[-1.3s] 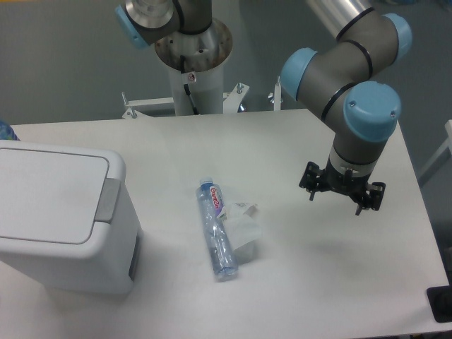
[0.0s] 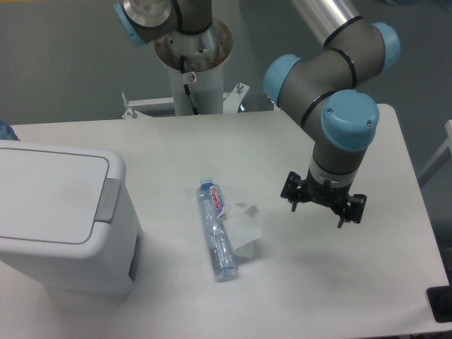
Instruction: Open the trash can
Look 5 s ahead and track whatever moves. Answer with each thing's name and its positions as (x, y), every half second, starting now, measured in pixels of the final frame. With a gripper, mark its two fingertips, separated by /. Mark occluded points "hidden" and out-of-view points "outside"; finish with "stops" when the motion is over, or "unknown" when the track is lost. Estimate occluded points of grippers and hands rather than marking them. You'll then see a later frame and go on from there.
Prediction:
gripper: (336, 225)/(293, 210) (322, 228)/(277, 216) (300, 220)/(252, 213) (264, 226)/(211, 224) (206, 220)/(150, 214) (181, 219)/(127, 212) (170, 212)/(116, 204) (171, 215)/(117, 207) (170, 214)/(117, 207) (175, 213)/(121, 205) (260, 217)/(207, 216)

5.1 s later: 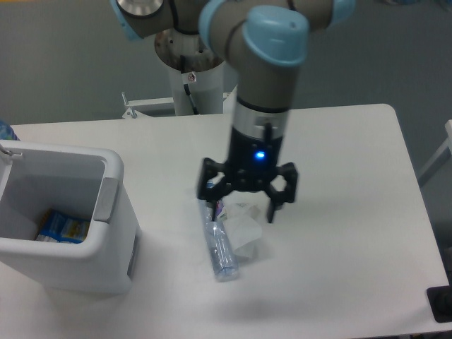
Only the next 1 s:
gripper: (267, 219)/(215, 218) (326, 226)/(276, 219) (361, 220)/(314, 210)

